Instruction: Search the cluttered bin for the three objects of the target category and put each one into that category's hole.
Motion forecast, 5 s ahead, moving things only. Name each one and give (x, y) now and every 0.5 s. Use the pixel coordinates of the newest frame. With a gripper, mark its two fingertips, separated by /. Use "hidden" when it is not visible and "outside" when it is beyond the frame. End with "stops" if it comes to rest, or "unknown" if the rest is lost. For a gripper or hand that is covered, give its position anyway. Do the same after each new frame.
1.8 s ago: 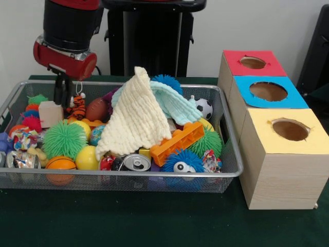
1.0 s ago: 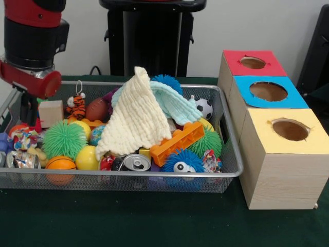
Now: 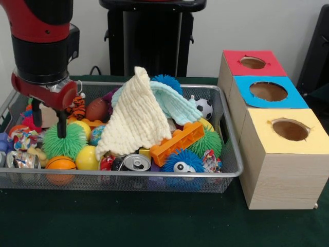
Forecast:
green spiky ball with eyes: (64, 140) (64, 140) (64, 140) (64, 140) (64, 140) (64, 140) (64, 140) (64, 140) (62, 142) (60, 145) (60, 147)
gripper: (54, 134)/(36, 126) (52, 137)/(34, 129) (69, 164)/(52, 157) (76, 165)/(58, 158) (85, 160)/(67, 154) (82, 152)/(63, 146) (73, 146)/(54, 139) (73, 145)/(55, 138) (70, 146)/(53, 140) (64, 153)/(46, 147) (60, 160)/(45, 155)

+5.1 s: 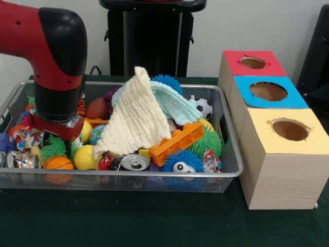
green spiky ball with eyes: (60, 148) (61, 146) (67, 139) (95, 122) (115, 111) (116, 110) (100, 118) (86, 126) (86, 126) (86, 127) (85, 128)
yellow smiley ball: (87, 158) (88, 157) (88, 157) (86, 154) (84, 151) (83, 148) (76, 146) (70, 145) (70, 145) (69, 143) (67, 144)
yellow tennis ball: (79, 131) (80, 130) (81, 127) (93, 113) (101, 104) (101, 104) (97, 105) stops
gripper: (56, 159)/(46, 156) (55, 154)/(54, 154) (63, 142)/(63, 142) (94, 125)/(93, 125) (112, 118)/(112, 118) (119, 124)/(103, 120) (101, 111)/(83, 106) (85, 103)/(67, 97) (77, 119)/(60, 112) (72, 130)/(56, 123) (67, 131)/(51, 124)

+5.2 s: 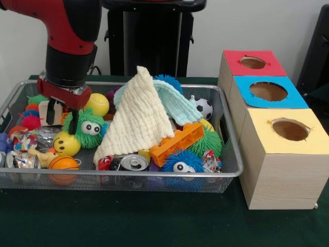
green spiky ball with eyes: (84, 129) (81, 131) (81, 136) (85, 136) stops
yellow smiley ball: (66, 144) (62, 147) (58, 148) (61, 147) stops
crumpled multicoloured wrapper: (24, 140) (23, 140) (24, 141) (28, 138) (30, 138) (31, 137) (32, 138) (33, 139) (31, 139) stops
gripper: (64, 131)/(47, 124) (49, 136)/(32, 128) (38, 142)/(22, 134) (38, 142)/(23, 134) (42, 141)/(27, 133) (46, 140)/(32, 133) (49, 141)/(34, 134) (49, 142)/(35, 135) (46, 141)/(37, 136) (42, 139)/(42, 139) (44, 140)/(41, 138)

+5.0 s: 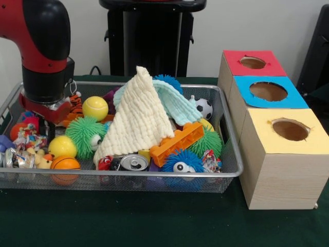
green spiky ball with eyes: (86, 137) (91, 137) (94, 137) (94, 138) (92, 139) stops
yellow smiley ball: (63, 149) (72, 149) (72, 149) (71, 149) (65, 148) (61, 146) (62, 147) (65, 149) (68, 153) stops
small orange basketball: (65, 171) (69, 171) (68, 170) (68, 170) (64, 168) (60, 166) (62, 167) (69, 169) (82, 171) stops
gripper: (44, 140)/(41, 138) (58, 142)/(44, 136) (72, 138)/(57, 131) (71, 141)/(56, 135) (63, 144)/(48, 137) (58, 146)/(43, 139) (56, 145)/(43, 139) (59, 139)/(52, 135) (65, 115)/(65, 115) (64, 110)/(64, 110) (66, 134)/(51, 127)

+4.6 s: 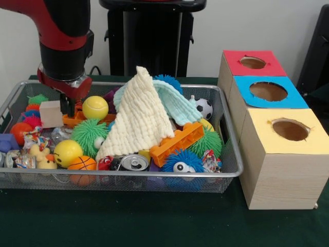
gripper: (65, 120)/(58, 117) (65, 137)/(50, 131) (64, 136)/(50, 129) (67, 137)/(54, 131) (68, 137)/(53, 132) (67, 137)/(52, 132) (63, 140)/(48, 135) (59, 142)/(44, 137) stops

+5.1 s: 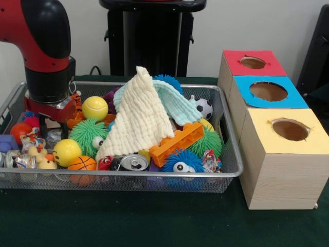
gripper: (58, 143)/(43, 137) (58, 143)/(43, 137) (58, 143)/(43, 138) (58, 143)/(43, 138) (57, 142)/(43, 138) (56, 142)/(43, 138) (56, 141)/(43, 137) (48, 128)/(48, 128) (39, 107)/(39, 107) (34, 102)/(34, 102) (35, 104)/(35, 104)

